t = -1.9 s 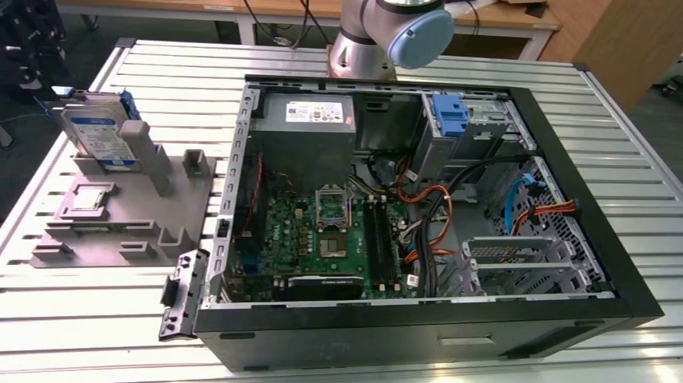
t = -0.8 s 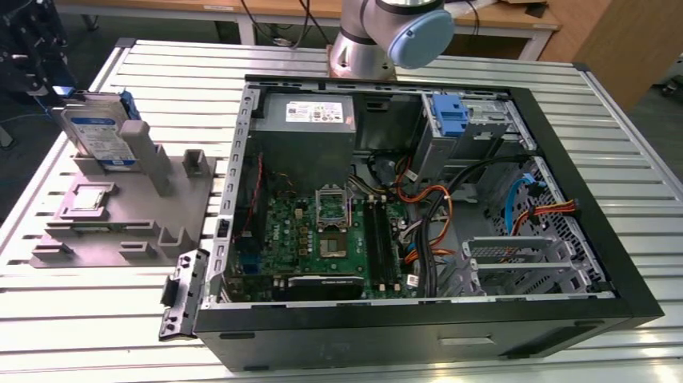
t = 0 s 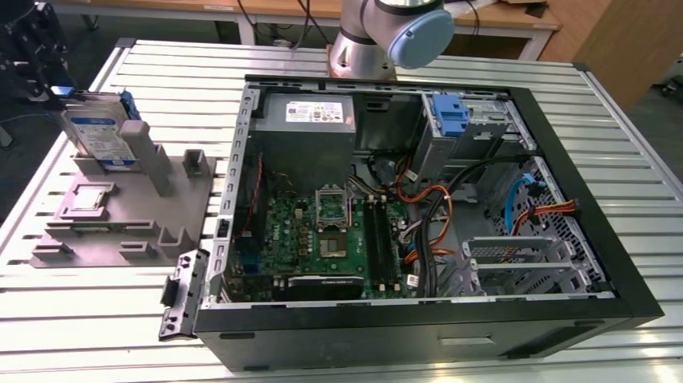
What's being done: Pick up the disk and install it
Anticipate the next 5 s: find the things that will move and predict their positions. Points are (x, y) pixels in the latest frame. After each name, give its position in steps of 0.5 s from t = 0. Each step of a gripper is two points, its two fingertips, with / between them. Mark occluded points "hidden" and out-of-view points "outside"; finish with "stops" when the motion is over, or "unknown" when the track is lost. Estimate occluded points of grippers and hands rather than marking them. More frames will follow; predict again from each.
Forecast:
gripper: (68, 90)/(56, 111) (71, 95)/(59, 116) (72, 96)/(61, 117) (72, 96)/(61, 117) (70, 98)/(59, 118) (73, 100)/(61, 121) (75, 103)/(64, 124) stops

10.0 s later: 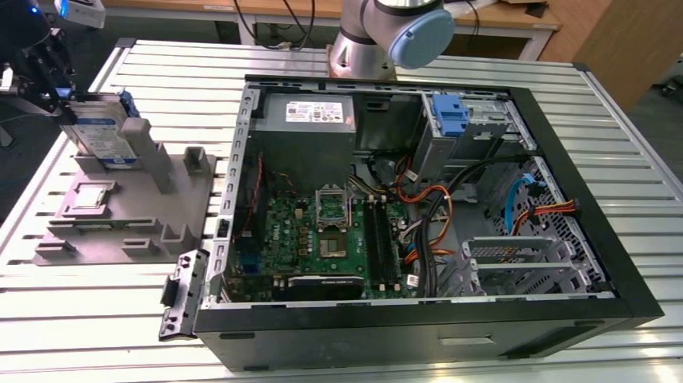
hard disk in blue caddy: (105, 130) (105, 130) (104, 130) (103, 128) (101, 126) (98, 121) (96, 117) (93, 113) (91, 109) (87, 104) (86, 100)
gripper: (75, 110)/(67, 124) (75, 110)/(67, 124) (75, 110)/(67, 124) (73, 108)/(66, 122) (71, 105)/(64, 119) (68, 101)/(61, 114) (65, 96)/(58, 109) (62, 91)/(54, 105) (58, 86)/(50, 99) (56, 81)/(47, 95) (53, 77)/(44, 90)

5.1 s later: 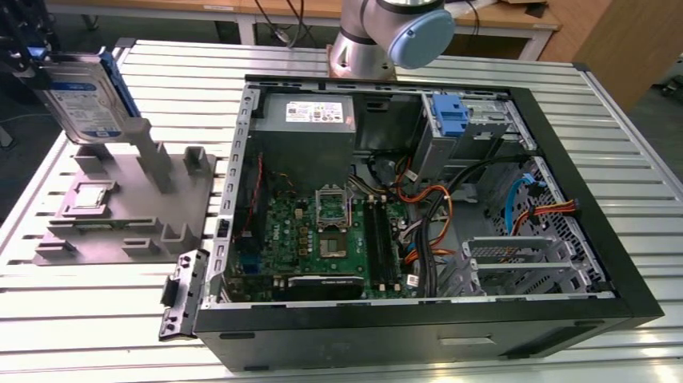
hard disk in blue caddy: (85, 99) (83, 94) (80, 88) (77, 82) (75, 77) (72, 72) (70, 67) (67, 62) (64, 56) (60, 50) (58, 45)
gripper: (52, 76)/(43, 89) (48, 70)/(39, 83) (44, 63)/(35, 77) (40, 57)/(30, 70) (36, 51)/(26, 64) (32, 45)/(22, 58) (28, 39)/(18, 53) (25, 33)/(14, 47) (20, 27)/(9, 41) (16, 21)/(5, 34) (11, 13)/outside

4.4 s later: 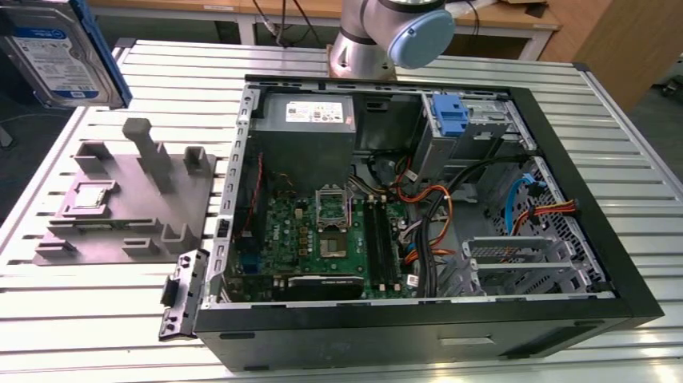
hard disk in blue caddy: (61, 51) (59, 46) (56, 42) (54, 37) (53, 35) (52, 34) (52, 33) (50, 30) (45, 20) (41, 13) (38, 8)
gripper: (17, 22)/(6, 36) (12, 15)/(1, 28) (7, 7)/outside (4, 1)/outside (4, 1)/outside (4, 1)/outside (4, 1)/outside outside outside outside outside

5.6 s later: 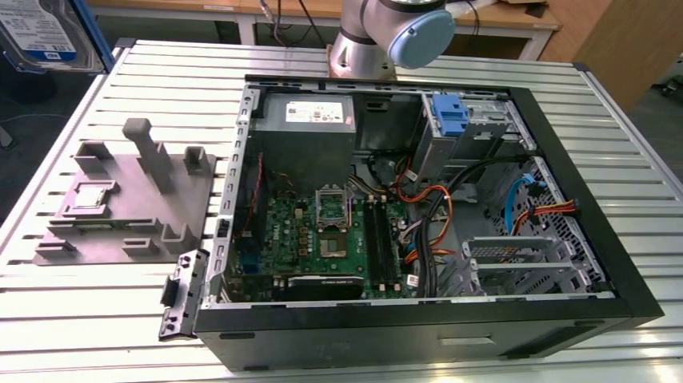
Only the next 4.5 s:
hard disk in blue caddy: (37, 5) (40, 5) (43, 5) (51, 6) (52, 7) (51, 8) (50, 9) (50, 9) (48, 6) (45, 2)

